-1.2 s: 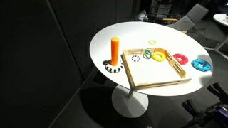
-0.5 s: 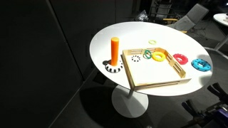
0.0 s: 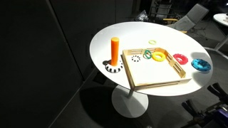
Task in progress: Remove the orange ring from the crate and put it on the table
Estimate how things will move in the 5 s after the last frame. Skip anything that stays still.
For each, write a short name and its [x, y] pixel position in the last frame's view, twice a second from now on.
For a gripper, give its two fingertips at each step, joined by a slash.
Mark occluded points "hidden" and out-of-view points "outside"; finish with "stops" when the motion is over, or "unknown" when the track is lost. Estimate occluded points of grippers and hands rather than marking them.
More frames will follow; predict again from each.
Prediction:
gripper: outside outside [216, 30]/[208, 36] [197, 37]/[186, 43] [189, 41]/[178, 45] [189, 40]/[178, 44] [180, 41]/[169, 44] [170, 49]/[160, 51] [165, 53]/[156, 57] [160, 54]/[152, 58] [156, 56]/[149, 60]

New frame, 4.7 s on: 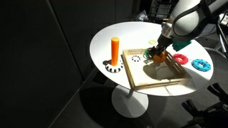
orange ring: [159, 57] [157, 56] [156, 52] [155, 48] [160, 43] [171, 46] [180, 53] [183, 59] stops
dark green ring: [148, 54] [146, 54] [144, 53] [142, 53] stops
gripper: [158, 55]/[150, 59] [154, 57]/[149, 60] [152, 57]/[150, 58] [152, 50]/[151, 50] [157, 44]/[156, 44] [170, 47]/[168, 48] [178, 54]/[177, 55] [185, 56]/[181, 59] [190, 53]/[180, 58] [191, 47]/[182, 51] [203, 32]/[194, 35]

